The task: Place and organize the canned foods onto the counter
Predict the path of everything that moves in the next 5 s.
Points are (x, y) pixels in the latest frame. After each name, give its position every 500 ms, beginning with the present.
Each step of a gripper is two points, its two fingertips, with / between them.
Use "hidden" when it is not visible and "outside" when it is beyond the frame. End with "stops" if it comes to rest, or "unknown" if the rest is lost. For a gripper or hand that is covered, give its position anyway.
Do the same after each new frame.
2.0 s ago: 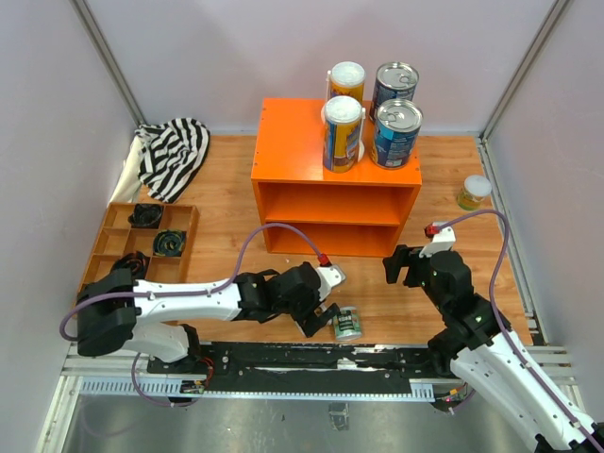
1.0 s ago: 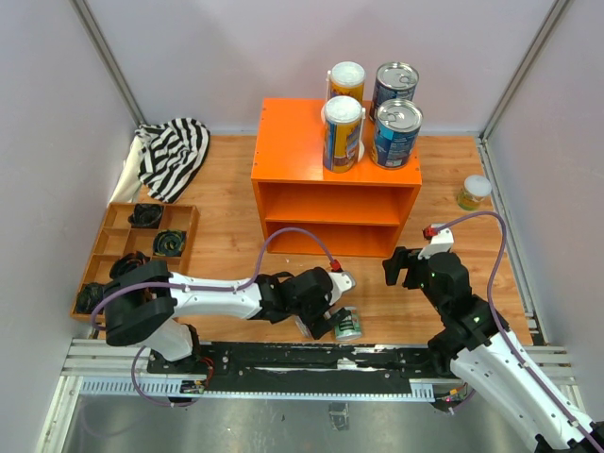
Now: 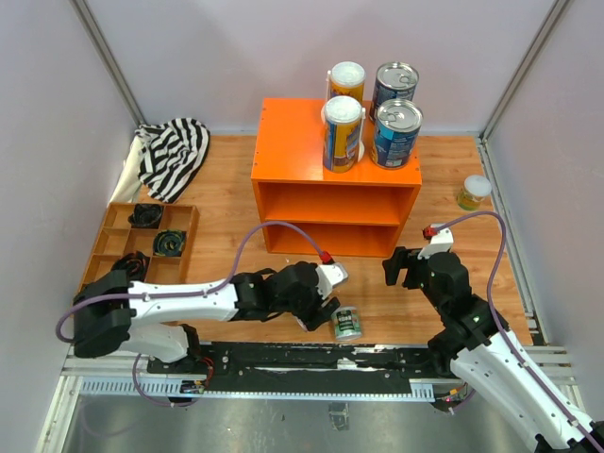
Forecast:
small yellow can with white lid: (308, 314) (302, 288) (295, 261) (276, 222) (269, 187) (276, 157) (285, 149) (288, 150) (289, 151) (291, 151) (294, 144)
robot's left gripper: (317, 295)/(330, 317) (303, 269)/(320, 291) (291, 238)/(314, 260) (269, 194)/(301, 213) (255, 171)/(292, 188) (261, 131)/(296, 146) (274, 124)/(304, 137) (278, 130)/(307, 143) (277, 131)/(310, 148) (276, 138)/(307, 154) (284, 135)/(311, 149)

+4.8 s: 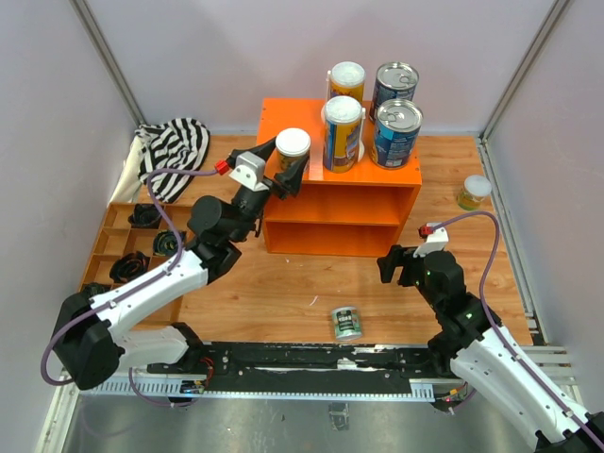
small yellow can with white lid: (293, 150) (296, 133) (298, 120) (300, 111) stops
robot's left gripper: (281, 139)/(307, 154) (285, 122)/(311, 135) (285, 108)/(310, 120) (287, 99)/(311, 111) (286, 98)/(311, 109) (282, 102)/(313, 117) (266, 103)/(301, 117) (251, 166)/(283, 174) (288, 254)/(314, 261) (298, 291)/(323, 293) (314, 304)/(337, 301)
robot's right gripper: (379, 260)/(407, 257) (378, 261)/(406, 258) (377, 259)/(405, 257) (377, 259)/(405, 257) (377, 259)/(405, 257) (378, 259)/(406, 257) (378, 260)/(406, 258) (368, 276)/(395, 271) (373, 279)/(400, 277) (378, 285)/(406, 284) (379, 284)/(407, 283)

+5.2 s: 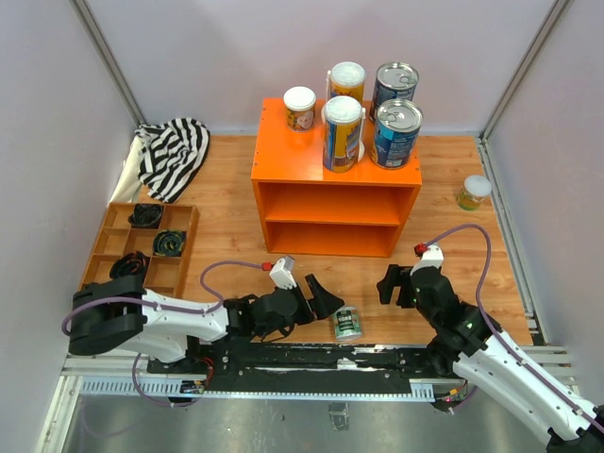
small green-labelled can: (346, 323) (346, 323) (346, 323) (349, 323) (346, 320) (329, 296) (312, 267) (279, 200) (258, 123) (272, 95) (283, 81)
robot's left gripper: (320, 306)/(343, 300) (328, 314)/(353, 306) (334, 317)/(361, 309) (342, 315)/(366, 311) (343, 312)/(365, 312) (324, 275)/(347, 285) (303, 253)/(331, 269) (264, 190)/(302, 201) (240, 105)/(280, 114) (263, 67)/(293, 80) (276, 63)/(299, 78)
robot's right gripper: (379, 284)/(407, 284) (379, 284)/(408, 284) (380, 284)/(408, 283) (380, 283)/(408, 283) (380, 283)/(408, 283) (380, 283)/(408, 283) (379, 283)/(408, 283) (379, 283)/(407, 282) (377, 277)/(405, 277) (375, 272)/(403, 271) (371, 266)/(400, 265)

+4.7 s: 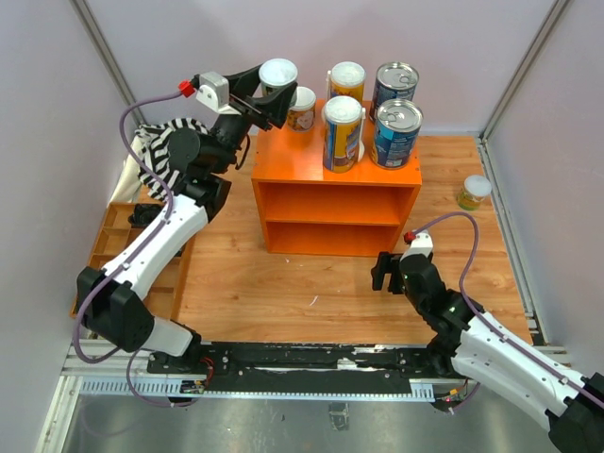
small green-labelled can: (278, 84) (287, 79) (295, 80) stops
robot's left gripper: (269, 67)/(294, 81) (278, 59)/(300, 75) (288, 61)/(307, 77) (289, 63)/(308, 78) (291, 63)/(309, 79) (289, 61)/(309, 79) (286, 61)/(311, 80) (285, 60)/(311, 79) (280, 57)/(308, 77) (276, 62)/(304, 82) (254, 84)/(284, 102)

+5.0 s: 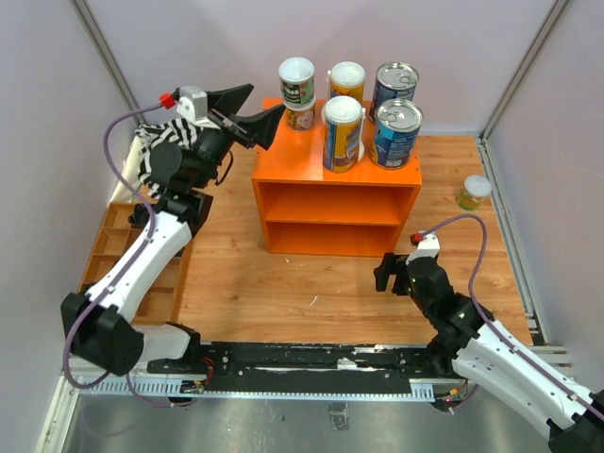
small yellow-green can with white lid: (474, 193) (474, 193) (474, 193) (474, 193) hidden hidden hidden (472, 193) (467, 203) (457, 236) (429, 266)
robot's left gripper: (252, 87)/(282, 104) (241, 160)/(272, 170) (272, 211)/(306, 224) (277, 243)/(308, 257) (280, 260)/(306, 274) (285, 264)/(309, 280) (284, 259)/(306, 275) (283, 258)/(305, 274) (279, 255)/(299, 271) (284, 268)/(305, 286) (284, 271)/(303, 288)
robot's right gripper: (376, 270)/(405, 269) (403, 272)/(433, 280) (436, 263)/(465, 280) (449, 239)/(478, 263) (448, 209)/(475, 230) (458, 191)/(484, 210) (463, 180)/(489, 198) (464, 182)/(486, 196) (461, 186)/(483, 200) (453, 220)/(475, 236) (428, 251)/(452, 265)

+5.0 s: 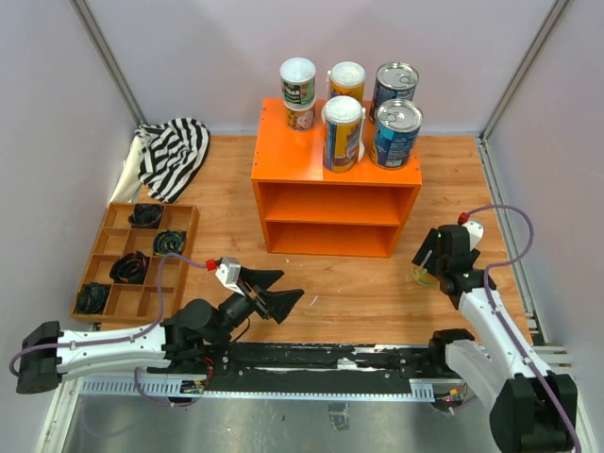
small yellow-green can with white lid: (428, 268) (399, 292) (345, 293) hidden (307, 286) (307, 286) (307, 286) (307, 286) (309, 286) stops
robot's left gripper: (283, 272)/(303, 289) (280, 272)/(299, 288) (277, 271)/(297, 287) (275, 272)/(294, 288) (272, 271)/(293, 284) (266, 270)/(292, 280) (284, 269)/(311, 288) (294, 278)/(319, 302) (294, 281)/(319, 305) (300, 271)/(326, 293) (307, 263)/(333, 284)
robot's right gripper: (421, 255)/(447, 268) (388, 282)/(416, 285) (333, 291)/(360, 282) (300, 292)/(326, 279) (292, 295)/(321, 278) (307, 293)/(338, 275) (339, 291)/(371, 279) (354, 287)/(387, 278) stops

